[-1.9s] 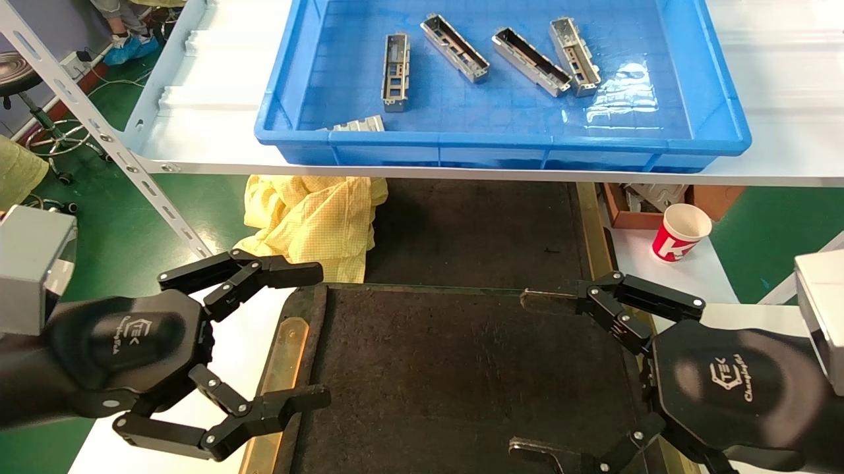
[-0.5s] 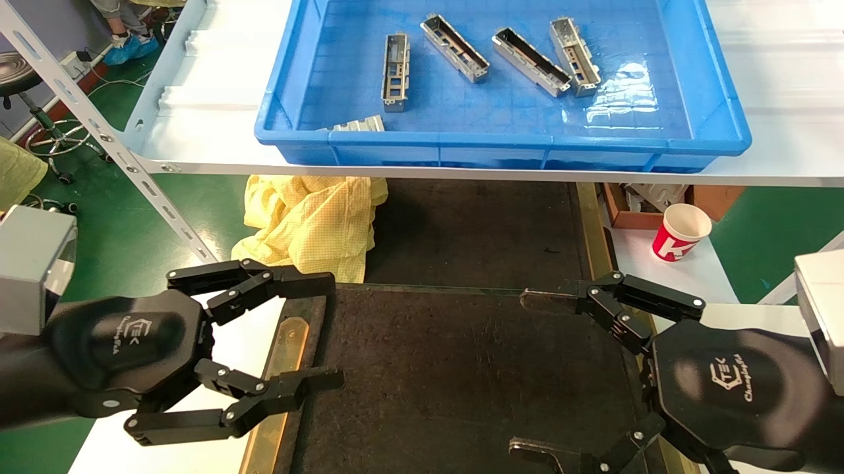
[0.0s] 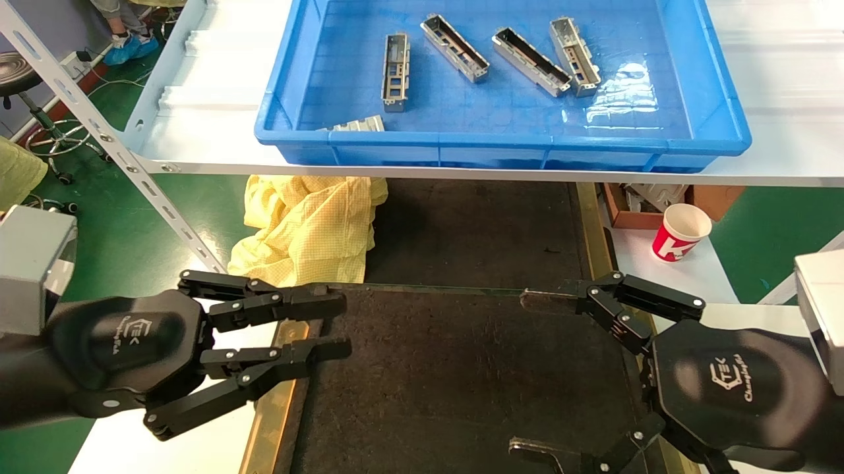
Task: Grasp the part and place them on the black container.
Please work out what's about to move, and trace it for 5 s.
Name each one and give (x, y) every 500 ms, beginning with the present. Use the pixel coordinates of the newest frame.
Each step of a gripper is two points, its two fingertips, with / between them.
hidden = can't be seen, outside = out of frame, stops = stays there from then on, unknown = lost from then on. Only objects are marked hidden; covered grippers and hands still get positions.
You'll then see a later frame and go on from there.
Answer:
slotted metal housing: (531, 61) (531, 61) (531, 61) (531, 61) (531, 61) (531, 61) (530, 62) (532, 56) (525, 46) (520, 72) (530, 149)
left gripper: (344, 304)/(351, 348) (347, 319)/(348, 332) (347, 319)/(348, 332) (347, 319)/(348, 332) (347, 319)/(348, 332) (347, 319)/(348, 332) (347, 319)/(348, 332) (346, 314)/(348, 336) (340, 298)/(346, 358) (328, 279)/(338, 383) (320, 273)/(328, 395)
right gripper: (522, 300)/(510, 449) (530, 165)/(502, 276) (539, 101)/(503, 187) (548, 37)/(504, 98) (556, 30)/(508, 79) (549, 40)/(505, 81) (536, 49)/(506, 73) (534, 45)/(514, 62) (528, 34)/(512, 56) (522, 58)/(508, 90) (525, 132)/(514, 163)

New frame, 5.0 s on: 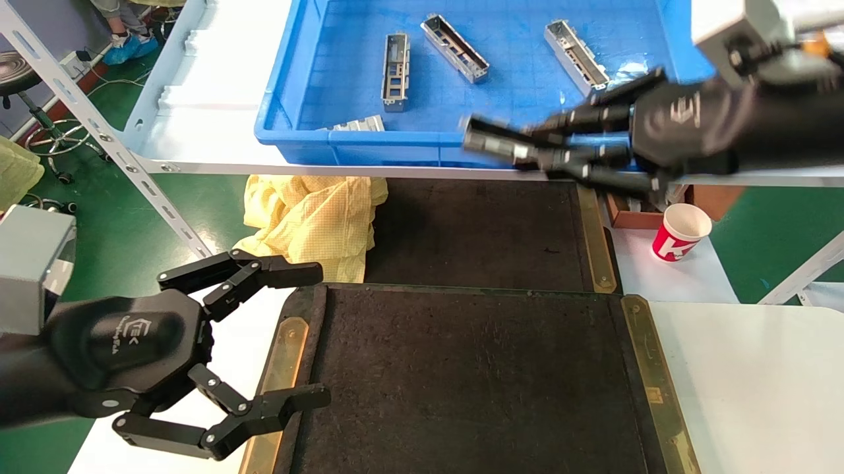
slotted metal housing: (530, 149) (472, 246) (414, 327) (401, 359) (388, 334) (372, 336) (359, 337) stops
right gripper: (525, 132)/(514, 163) (468, 229)/(464, 267) (405, 311)/(406, 348) (393, 348)/(392, 375) (385, 321)/(382, 350) (373, 322)/(369, 351) (362, 321)/(357, 352) (357, 313)/(349, 355) (353, 304)/(341, 358) (351, 298)/(336, 364) (358, 298)/(337, 378)

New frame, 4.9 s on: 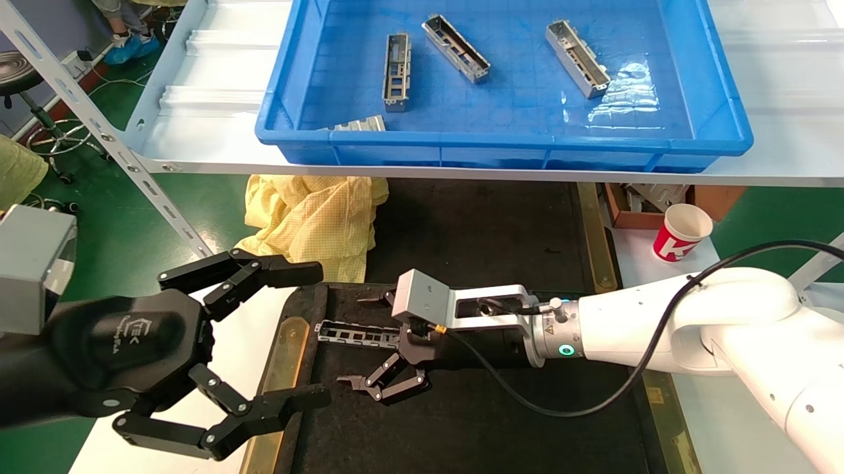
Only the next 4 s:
right gripper: (357, 299)/(338, 379) (360, 294)/(336, 375) (386, 284)/(357, 370) (431, 274)/(405, 374) (490, 283)/(472, 414) (522, 302)/(510, 453) stops

